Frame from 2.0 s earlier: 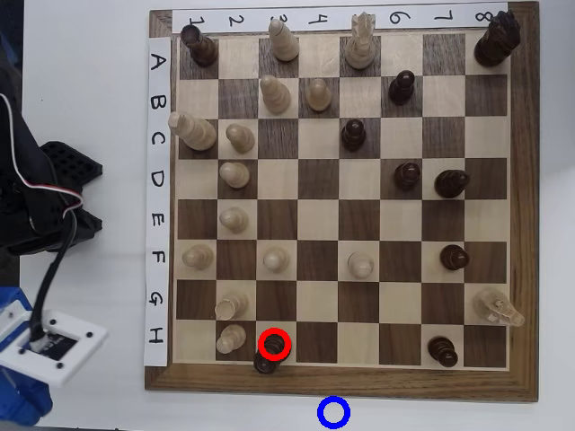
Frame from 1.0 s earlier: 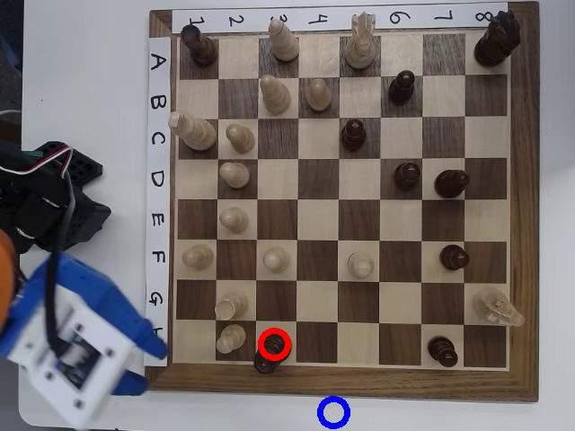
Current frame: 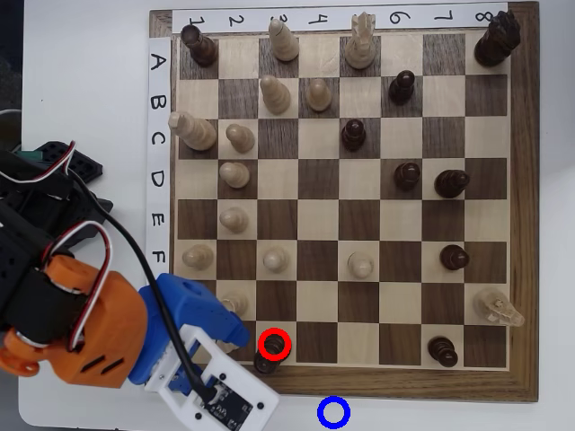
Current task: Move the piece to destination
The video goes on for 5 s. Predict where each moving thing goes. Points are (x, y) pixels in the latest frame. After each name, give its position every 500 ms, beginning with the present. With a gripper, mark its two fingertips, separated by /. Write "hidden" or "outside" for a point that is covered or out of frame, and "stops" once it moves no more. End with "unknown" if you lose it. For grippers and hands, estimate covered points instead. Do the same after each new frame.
dark brown chess rook: (270, 352) (270, 352) (270, 352) (270, 352) (270, 352) (270, 352) (270, 352) (272, 361) (273, 371) (301, 404) (324, 429)
gripper: (250, 342)/(229, 369) (263, 341)/(241, 372) (280, 348)/(258, 380) (288, 347)/(266, 379) (293, 351)/(273, 382) (294, 352)/(280, 373) (287, 345)/(281, 356) (286, 358)/(280, 368) (286, 364)/(280, 373) (308, 406)/(300, 417) outside

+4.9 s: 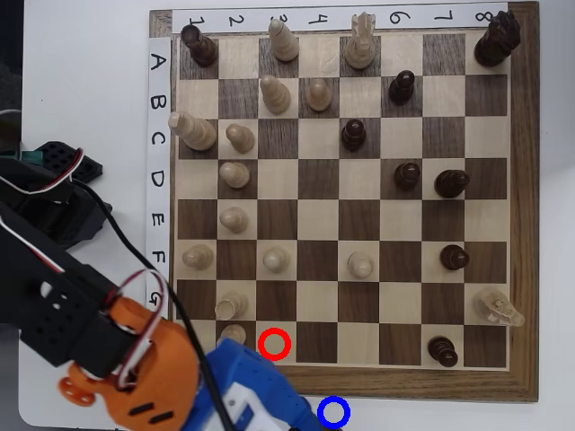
dark brown chess rook: (323, 429) (325, 428) (327, 426) (329, 423) stops
gripper: outside outside (337, 426)/outside (341, 424)/outside (345, 428)/outside outside outside outside outside outside (8, 417)/(7, 418)

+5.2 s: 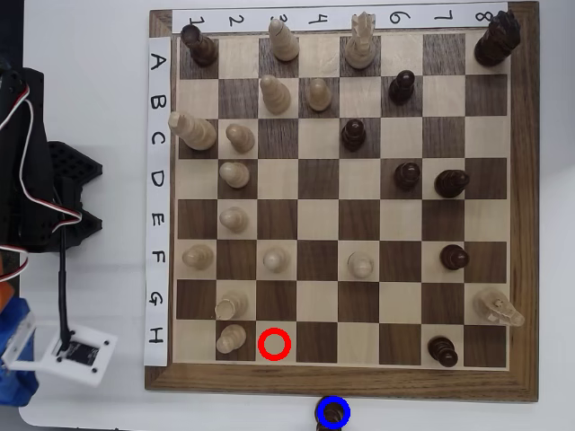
gripper: (28, 402)/(28, 402) (47, 384)/(47, 384) (56, 359)/(56, 359) (58, 346)/(58, 346) stops

